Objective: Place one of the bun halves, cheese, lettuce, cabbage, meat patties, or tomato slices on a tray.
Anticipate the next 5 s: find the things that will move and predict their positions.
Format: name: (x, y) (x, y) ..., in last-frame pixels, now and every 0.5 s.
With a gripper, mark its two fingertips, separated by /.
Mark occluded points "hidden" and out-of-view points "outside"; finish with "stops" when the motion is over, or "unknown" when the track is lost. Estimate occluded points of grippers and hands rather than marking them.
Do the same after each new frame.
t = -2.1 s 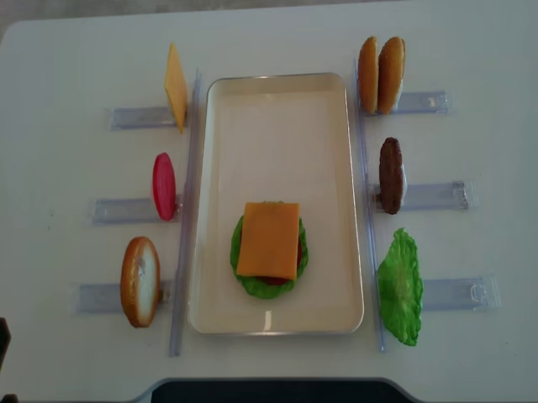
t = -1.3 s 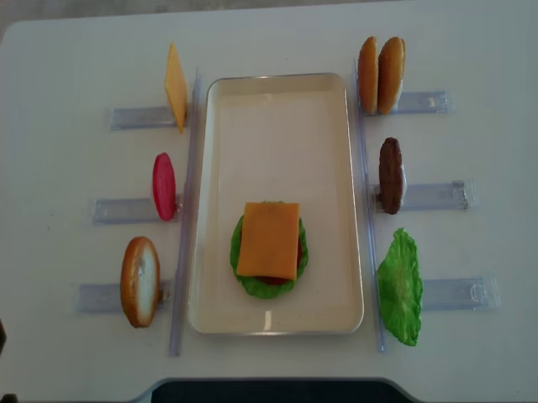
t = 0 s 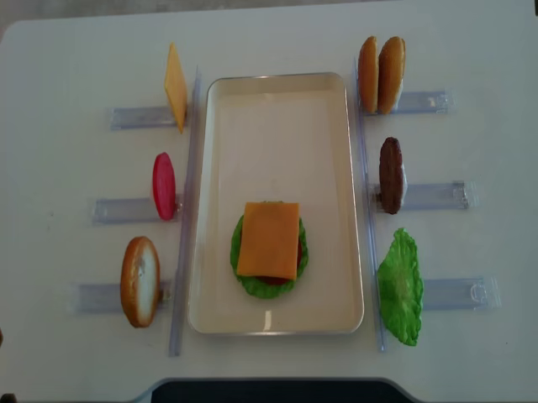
black robot gripper: outside outside outside (458, 10)/(499, 3) (423, 17)/(463, 12) (388, 25)/(426, 22) (360, 32)/(397, 32) (356, 41)/(392, 41) (353, 50)/(388, 50) (350, 60)/(384, 59) (348, 70)/(383, 68)

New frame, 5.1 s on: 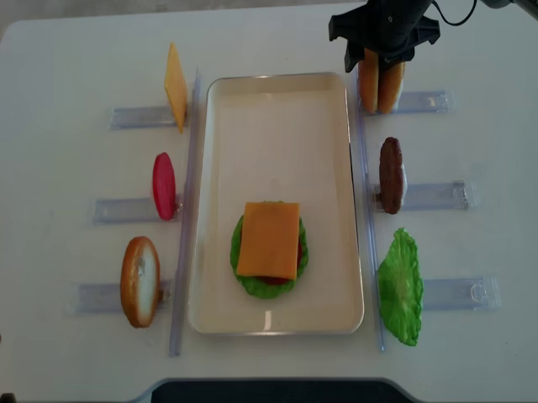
sesame top bun half: (368, 75) (369, 75) (370, 76) (391, 35) (408, 10) (430, 5) (458, 40) (476, 135) (469, 192) (414, 227) (331, 265)
black robot gripper: (348, 71)/(382, 70) (355, 71)/(382, 69) (362, 71)/(381, 68) (383, 22)/(403, 20) outside outside outside (469, 115)/(498, 118) (460, 171)/(489, 174) (401, 213)/(429, 215) (318, 259)/(343, 258)

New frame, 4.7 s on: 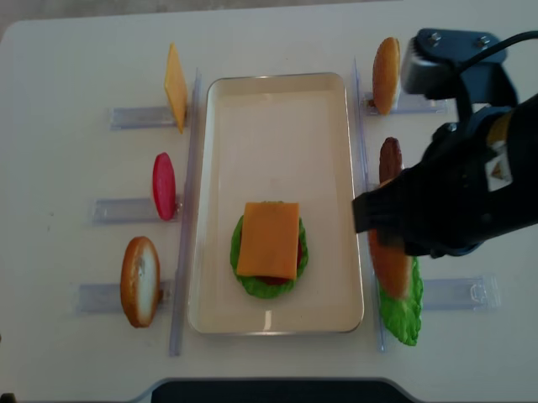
sesame top bun half: (390, 238) (298, 280) (270, 280) (216, 275) (219, 242) (244, 216) (248, 227) (252, 237) (255, 238) (258, 238) (261, 238)
black robot gripper: (377, 227)/(403, 228) (285, 277)/(310, 275) (256, 280)/(282, 278) (204, 264)/(229, 265) (215, 232)/(238, 236) (244, 203)/(264, 211) (248, 212)/(267, 220) (252, 222)/(271, 229) (256, 222)/(275, 229) (260, 222)/(279, 229) (262, 219)/(285, 226)

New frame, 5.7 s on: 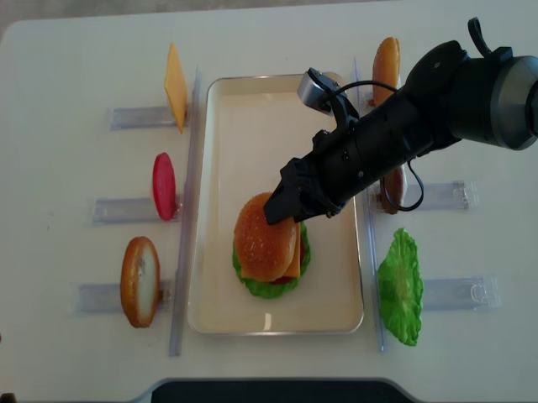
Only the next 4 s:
black robot gripper: (266, 215)/(294, 222) (281, 193)/(306, 198) (321, 158)/(346, 165) (378, 134)/(397, 156) outside outside outside outside outside

